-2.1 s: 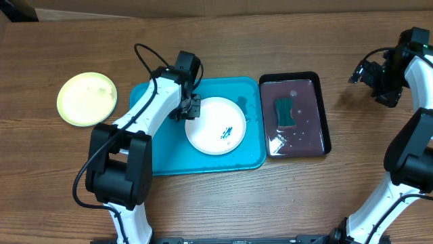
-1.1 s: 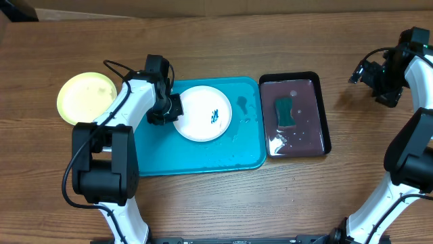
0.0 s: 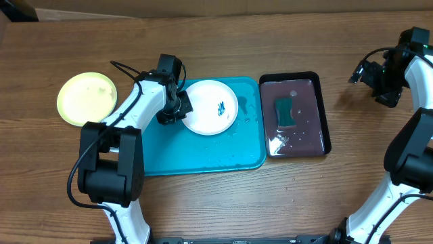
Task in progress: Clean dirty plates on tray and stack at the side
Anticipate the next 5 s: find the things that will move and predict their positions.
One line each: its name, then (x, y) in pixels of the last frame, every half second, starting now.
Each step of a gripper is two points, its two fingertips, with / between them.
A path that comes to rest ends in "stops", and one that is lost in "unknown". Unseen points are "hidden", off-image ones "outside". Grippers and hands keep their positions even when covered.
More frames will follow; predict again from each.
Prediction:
robot's right gripper: (349, 82)/(375, 99) (335, 92)/(350, 105) (300, 105)/(318, 109) (277, 114)/(296, 112) (277, 128)/(300, 126) (276, 119)/(301, 117) (279, 114)/(295, 113) (278, 112)/(296, 111) (279, 112)/(291, 111) (280, 117)/(292, 116) (280, 120)/(293, 119)

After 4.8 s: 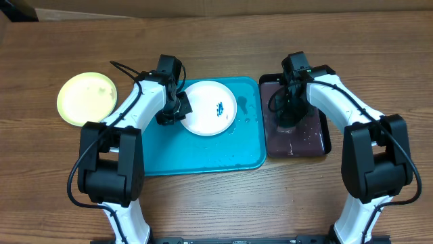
white plate: (208, 108) (208, 108) (208, 108) (208, 108) (208, 108) (208, 108) (210, 105) (208, 108) (210, 110) (213, 111) (216, 113)
green sponge: (288, 117) (287, 118) (286, 118) (286, 118) (285, 118) (286, 119) (292, 117) (293, 113) (295, 112) (298, 111) (292, 101)
robot's left gripper: (178, 118)/(180, 117) (177, 117)/(180, 116) (177, 117)/(181, 115) (178, 116)/(180, 115) (178, 117)/(180, 115) (177, 117)/(180, 115) (179, 110)/(179, 110) (177, 116)/(180, 115) (180, 118)/(184, 117) (184, 120)/(184, 120) (187, 122)/(187, 122)
robot's right gripper: (284, 117)/(287, 117) (281, 120)/(289, 120) (281, 121)/(288, 121) (276, 122)/(289, 121) (277, 117)/(287, 117) (282, 121)/(284, 121) (291, 115)/(291, 115) (291, 111)/(291, 111) stops

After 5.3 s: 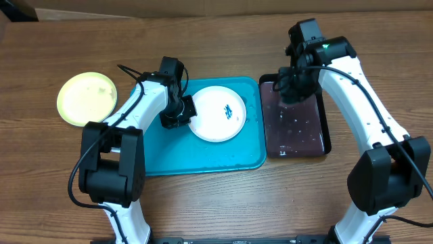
green sponge: (289, 95) (239, 89) (234, 106) (236, 114) (237, 117) (238, 120) (240, 120) (241, 121) (242, 120) (244, 119) (235, 123)
robot's right gripper: (286, 92)/(286, 92) (241, 92)/(241, 92) (236, 99)/(237, 99) (241, 106)/(241, 106) (240, 112)/(241, 112) (244, 115)/(244, 114) (242, 110)/(242, 110) (243, 113)/(243, 113) (246, 112)/(246, 112) (244, 114)/(244, 114) (236, 121)/(236, 121)

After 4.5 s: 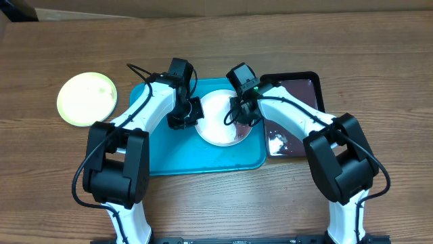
green sponge: (244, 119) (235, 123) (247, 123) (272, 120) (298, 117) stops
robot's right gripper: (244, 114)/(244, 114) (236, 121)/(236, 121) (217, 127)/(218, 127) (267, 100)/(267, 100) (301, 113)/(301, 113) (292, 104)/(314, 107) (295, 94)/(295, 94) (281, 106)/(281, 106) (266, 114)/(266, 114) (265, 113)/(265, 113) (321, 76)/(329, 80)

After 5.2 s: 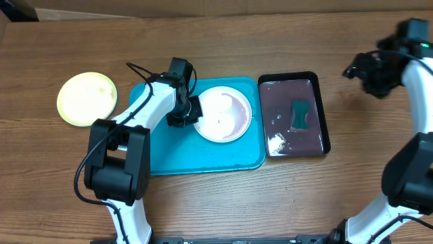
white plate: (223, 115) (212, 99) (221, 64) (267, 54) (284, 52) (297, 52) (303, 58) (305, 72) (254, 74) (169, 59) (132, 77)
robot's left gripper: (192, 122)/(195, 121) (182, 102)/(182, 102) (191, 68)/(191, 67) (236, 47)/(237, 47) (279, 41)/(279, 41) (278, 39)/(278, 39) (278, 43)/(278, 43) (283, 65)/(283, 65) (231, 61)/(231, 61) (113, 84)/(113, 84) (57, 112)/(57, 112)
robot's right gripper: (345, 75)/(366, 90) (370, 75)/(395, 97) stops

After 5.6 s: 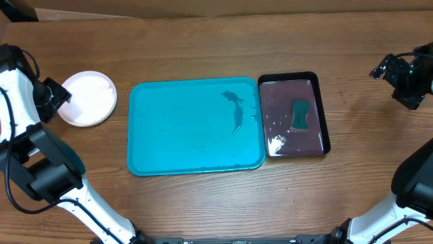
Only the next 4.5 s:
robot's left gripper: (58, 116)/(71, 102) (117, 89)/(130, 77) (166, 86)/(193, 79) (184, 89)/(212, 85) stops
robot's right gripper: (370, 75)/(395, 96) (370, 75)/(395, 96) (370, 75)/(395, 96) (370, 75)/(395, 96) (337, 50)/(372, 62) (349, 103)/(403, 82) (336, 142)/(385, 125) (313, 140)/(352, 126) (306, 143)/(341, 134) (306, 143)/(342, 134)

